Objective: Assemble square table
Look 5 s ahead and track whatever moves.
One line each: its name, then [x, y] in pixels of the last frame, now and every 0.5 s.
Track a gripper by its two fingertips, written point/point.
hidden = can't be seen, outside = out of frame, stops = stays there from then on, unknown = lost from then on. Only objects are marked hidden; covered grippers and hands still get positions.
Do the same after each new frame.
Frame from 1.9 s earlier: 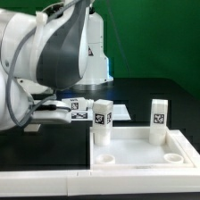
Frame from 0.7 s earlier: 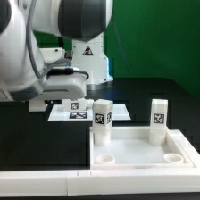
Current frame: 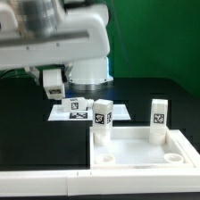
white table leg: [54, 84] [49, 88] [109, 90] [132, 97] [173, 122] [174, 131] [176, 135] [177, 137] stops
gripper: [45, 82]/[61, 79] [39, 83]/[57, 81] [115, 81]/[134, 79] [118, 85]/[137, 83] [160, 111]/[178, 109] [165, 121]/[183, 119] [167, 128]/[185, 126] [167, 129]/[186, 127] [164, 125]/outside [162, 129]/outside [171, 131]/[190, 130]

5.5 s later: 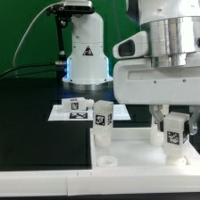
gripper: [168, 131]/[185, 132] [171, 129]/[183, 135] [161, 127]/[198, 130] [159, 129]/outside [165, 129]/[189, 128] [164, 128]/[181, 130] [163, 128]/[170, 132] [166, 124]/[195, 130] [160, 126]/outside [163, 126]/outside [172, 126]/[192, 126]

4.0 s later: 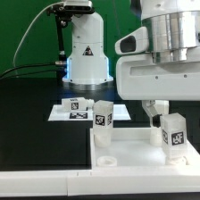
white table leg: [174, 138] [176, 138] [177, 139] [179, 139] [179, 139] [178, 139] [178, 139] [175, 140] stops
gripper: [160, 126]/outside [163, 126]/outside [172, 126]/[192, 126] [178, 124]/[187, 127] [170, 125]/[186, 129] [160, 126]/[198, 128] [164, 127]/[198, 128] [169, 127]/[185, 129] [172, 126]/[182, 130] [165, 125]/[198, 128] [161, 129]/outside

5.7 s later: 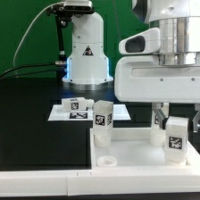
gripper: [170, 129]/[188, 130] [178, 127]/[187, 131] [167, 126]/outside [158, 128]/outside [163, 127]/[197, 127] [168, 128]/[186, 129] [169, 127]/[178, 132] [160, 126]/[197, 132] [157, 129]/[198, 129] [168, 129]/[190, 129] [170, 126]/[186, 130]

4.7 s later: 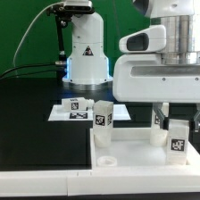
white table leg: [178, 143] [178, 143] [178, 143] [178, 143] [178, 143] [177, 143] [177, 143] [177, 143] [176, 143] [174, 143] [173, 143]
gripper: [169, 128]/[188, 129] [173, 125]/[184, 130] [173, 125]/[184, 131] [162, 125]/[198, 131] [161, 130]/outside [170, 130]/[189, 131] [170, 128]/[184, 132] [173, 127]/[179, 132] [176, 127]/[172, 132] [178, 124]/[172, 133] [183, 109]/[178, 118]

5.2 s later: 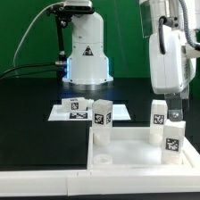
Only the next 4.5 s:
gripper: [182, 110]/[178, 118] [152, 103]/[151, 107] [142, 98]/[148, 102] [98, 85]/[115, 84] [91, 85]/[112, 84] [43, 101]/[55, 103] [45, 104]/[57, 107] [46, 104]/[56, 108] [52, 98]/[61, 100] [53, 99]/[62, 101]

